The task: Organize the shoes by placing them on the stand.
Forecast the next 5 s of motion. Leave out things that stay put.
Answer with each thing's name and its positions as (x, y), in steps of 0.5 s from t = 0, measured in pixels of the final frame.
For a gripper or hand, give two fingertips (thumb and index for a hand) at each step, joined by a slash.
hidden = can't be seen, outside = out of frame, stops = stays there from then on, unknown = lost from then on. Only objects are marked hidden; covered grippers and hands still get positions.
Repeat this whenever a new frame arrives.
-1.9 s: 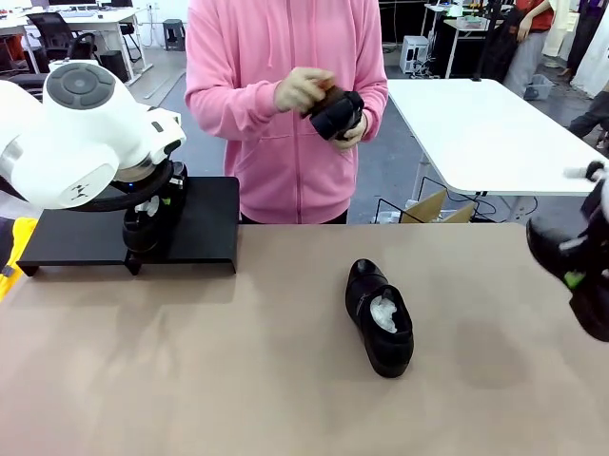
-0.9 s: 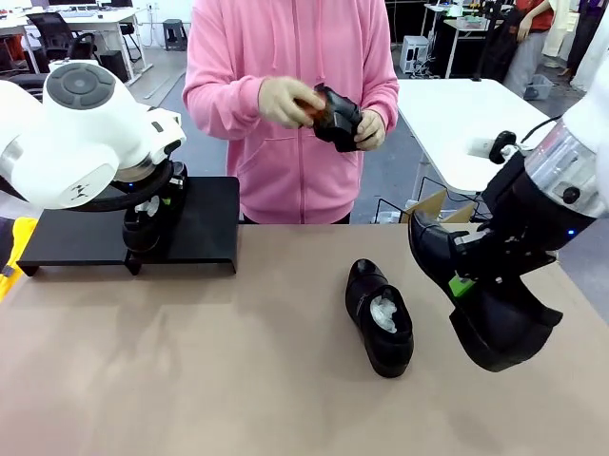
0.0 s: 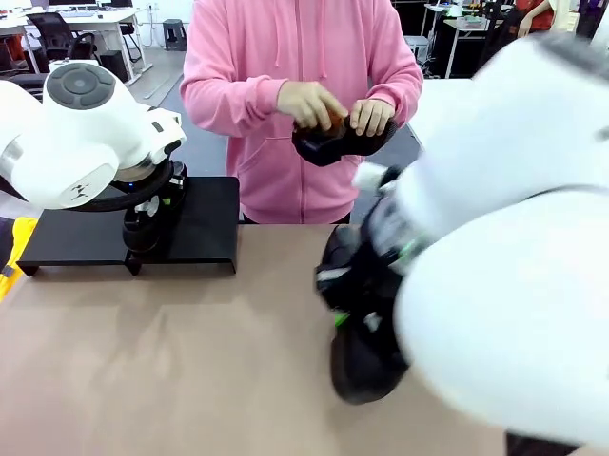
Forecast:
black leather shoe: (360, 318) (324, 339) (299, 365) (295, 370) stops
black leather shoe: (344, 140) (346, 142) (341, 148) (342, 150) (340, 152) (342, 151) (341, 152) (340, 142) (334, 123) (340, 105) (349, 88)
brown wooden shoe brush: (323, 123) (330, 123) (332, 133) (329, 134) (324, 145) (322, 149) (329, 133) (321, 122) (313, 121) (319, 102) (327, 77)
hand on the left: (345, 114)/(328, 128) (354, 115)/(336, 128) (349, 128)/(332, 140) (349, 131)/(332, 144) (343, 146)/(324, 159) (338, 149)/(320, 164) (350, 128)/(334, 142) (340, 118)/(326, 134) (322, 106)/(319, 127) (326, 82)/(323, 105) (336, 56)/(330, 80)
hand on the right: (353, 125)/(360, 133) (359, 128)/(366, 134) (367, 136)/(374, 140) (368, 136)/(378, 140) (361, 132)/(372, 136) (359, 130)/(371, 134) (364, 133)/(374, 134) (366, 131)/(373, 135) (355, 120)/(356, 136) (355, 116)/(346, 127) (359, 114)/(339, 115)
robot's left gripper: (168, 200)/(151, 197) (168, 200)/(151, 197) (168, 200)/(151, 197) (168, 200)/(151, 197) (168, 200)/(151, 197) (168, 200)/(151, 197) (172, 199)/(155, 196) (185, 187)/(166, 188) (206, 266)/(185, 271) (201, 273)/(180, 278) (218, 337)/(193, 340)
robot's right gripper: (340, 321)/(336, 320) (300, 345)/(297, 345) (290, 363)/(283, 361) (296, 344)/(259, 336) (304, 338)/(246, 322) (306, 342)/(249, 327) (313, 335)/(257, 317) (410, 300)/(361, 268) (455, 299)/(408, 264) (459, 297)/(412, 262) (523, 285)/(476, 248)

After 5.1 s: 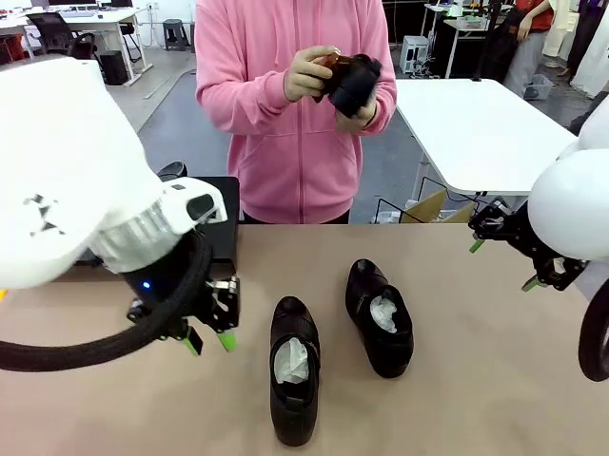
black leather shoe: (295, 370) (295, 370) (295, 370) (295, 370) (293, 370) (280, 341) (251, 271) (227, 212) (210, 194) (203, 199) (200, 204)
black leather shoe: (351, 85) (362, 96) (362, 101) (364, 99) (366, 110) (365, 116) (366, 118) (378, 117) (382, 113) (379, 107) (372, 108)
brown wooden shoe brush: (328, 72) (329, 80) (327, 81) (329, 83) (323, 96) (329, 99) (333, 100) (330, 108) (333, 108) (335, 103) (326, 104)
hand on the left: (338, 50)/(331, 75) (343, 59)/(337, 79) (342, 61)/(335, 83) (344, 66)/(337, 90) (337, 82)/(328, 102) (345, 83)/(336, 102) (350, 82)/(339, 100) (347, 91)/(336, 109) (345, 95)/(338, 115) (345, 98)/(342, 116) (339, 94)/(334, 112)
hand on the right: (360, 114)/(338, 113) (345, 97)/(333, 116) (341, 99)/(342, 120) (340, 105)/(343, 123) (353, 135)/(363, 130) (359, 143)/(370, 133) (366, 144)/(379, 133) (375, 143)/(388, 135) (367, 129)/(369, 134) (363, 117)/(355, 131) (361, 122)/(358, 134)
robot's left gripper: (228, 343)/(200, 346) (274, 355)/(247, 359) (284, 379)/(257, 379) (284, 388)/(257, 388) (278, 396)/(269, 396) (275, 387)/(272, 387) (212, 268)/(210, 268) (206, 222)/(203, 222) (198, 210)/(196, 210) (186, 221)/(184, 221) (187, 223)/(184, 223)
robot's right gripper: (524, 286)/(477, 249) (525, 292)/(479, 255) (528, 293)/(482, 255) (529, 294)/(483, 256) (532, 292)/(486, 254) (534, 292)/(488, 254) (533, 293)/(485, 255) (537, 294)/(488, 255) (546, 296)/(496, 257) (542, 299)/(492, 260) (541, 301)/(490, 261)

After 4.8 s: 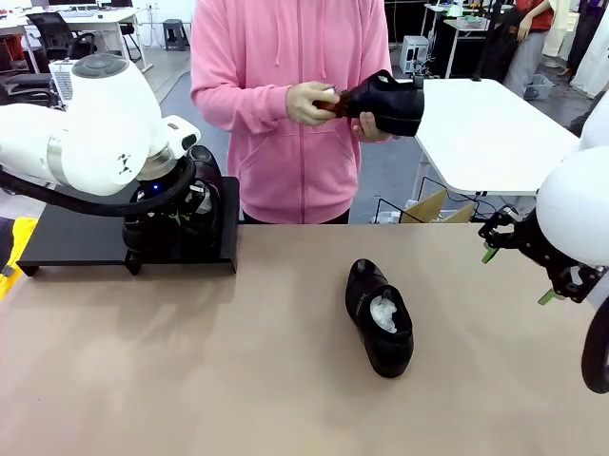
black leather shoe: (378, 105) (364, 114) (367, 125) (366, 135) (358, 147) (377, 173) (403, 215) (431, 285) (437, 317) stops
brown wooden shoe brush: (327, 105) (324, 104) (322, 119) (310, 133) (268, 143) (277, 148) (284, 155) (280, 161) stops
hand on the left: (338, 98)/(334, 116) (340, 87)/(333, 106) (339, 104)/(330, 121) (325, 119)/(317, 135) (270, 129)/(273, 149) (280, 135)/(282, 156) (287, 142)/(288, 163) (285, 149)/(281, 170) (284, 154)/(278, 176) (284, 154)/(281, 177) (280, 150)/(283, 172)
hand on the right: (364, 115)/(355, 128) (357, 133)/(362, 142) (356, 120)/(366, 147) (356, 113)/(366, 152) (364, 128)/(355, 157) (378, 151)/(389, 172) (397, 189)/(426, 203) (420, 256)/(449, 266) (429, 285)/(455, 292) (436, 281)/(457, 284) (369, 230)/(378, 235)
robot's left gripper: (187, 222)/(185, 222) (187, 221)/(179, 221) (183, 206)/(175, 206) (174, 205)/(166, 206) (177, 205)/(168, 206) (176, 180)/(167, 181) (178, 212)/(168, 213) (161, 243)/(151, 245) (163, 238)/(153, 240) stops
robot's right gripper: (541, 300)/(490, 261) (542, 300)/(491, 261) (541, 300)/(490, 261) (541, 301)/(490, 261) (541, 301)/(490, 261) (542, 300)/(490, 261) (551, 290)/(495, 249) (545, 339)/(469, 299) (527, 380)/(445, 343) (527, 379)/(446, 344) (494, 332)/(424, 312)

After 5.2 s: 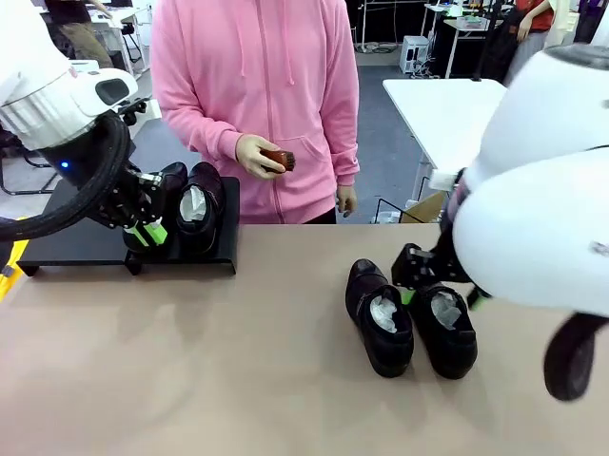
black leather shoe: (380, 318) (380, 318) (380, 318) (380, 318) (380, 318) (380, 318) (380, 318) (379, 317) (375, 306) (346, 302) (282, 331)
brown wooden shoe brush: (276, 161) (269, 162) (265, 170) (276, 178) stops
hand on the left: (279, 148)/(284, 170) (271, 151)/(274, 173) (267, 161)/(266, 183) (278, 172)/(274, 195) (280, 171)/(277, 194) stops
hand on the right: (342, 209)/(346, 216) (345, 207)/(350, 217) (349, 215)/(360, 221) (359, 221)/(367, 228) stops
robot's right gripper: (467, 306)/(406, 297) (432, 285)/(388, 281) (418, 295)/(387, 294) (417, 299)/(386, 298) (415, 304)/(385, 303) (417, 316)/(387, 316) (413, 324)/(386, 324) (402, 327)/(397, 328) (402, 318)/(400, 318) (371, 303)/(369, 303) (288, 359)/(286, 359)

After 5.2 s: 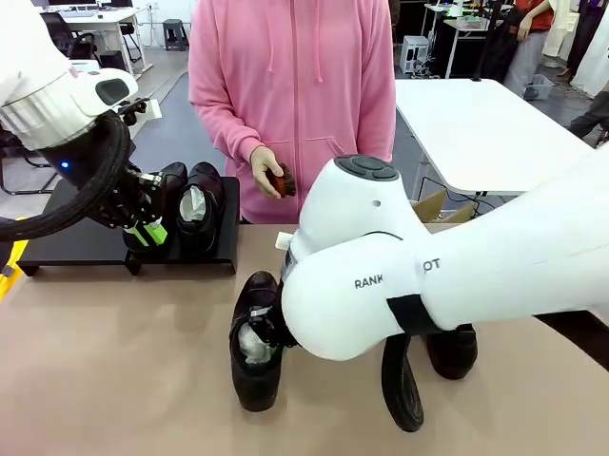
robot's left gripper: (163, 239)/(152, 240) (163, 239)/(152, 240) (163, 239)/(152, 240) (168, 237)/(148, 240) (183, 231)/(137, 238) (188, 231)/(135, 238) (259, 278)/(201, 276) (290, 320)/(235, 313) (324, 335)/(271, 333) (326, 349)/(273, 348) (314, 363)/(271, 361)
robot's right gripper: (277, 355)/(275, 354) (283, 354)/(266, 350) (308, 326)/(268, 312) (322, 327)/(272, 309) (320, 327)/(270, 309) (333, 316)/(284, 296) (451, 249)/(410, 213) (428, 263)/(384, 230) stops

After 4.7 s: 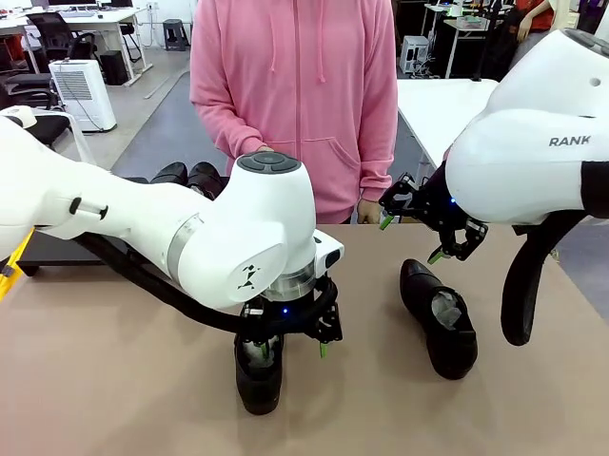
black leather shoe: (260, 347) (260, 347) (261, 347) (261, 346) (189, 230) (111, 181) (74, 177) (61, 187) (60, 190) (59, 195) (61, 203)
robot's left gripper: (323, 354)/(271, 352) (306, 366)/(274, 364) (287, 366)/(281, 366) (284, 369)/(282, 368) (222, 252)/(219, 252) (121, 173)/(119, 173) (78, 193)/(76, 193) (67, 199)/(65, 199) (69, 202)/(67, 202) (66, 208)/(64, 208) (71, 216)/(69, 216)

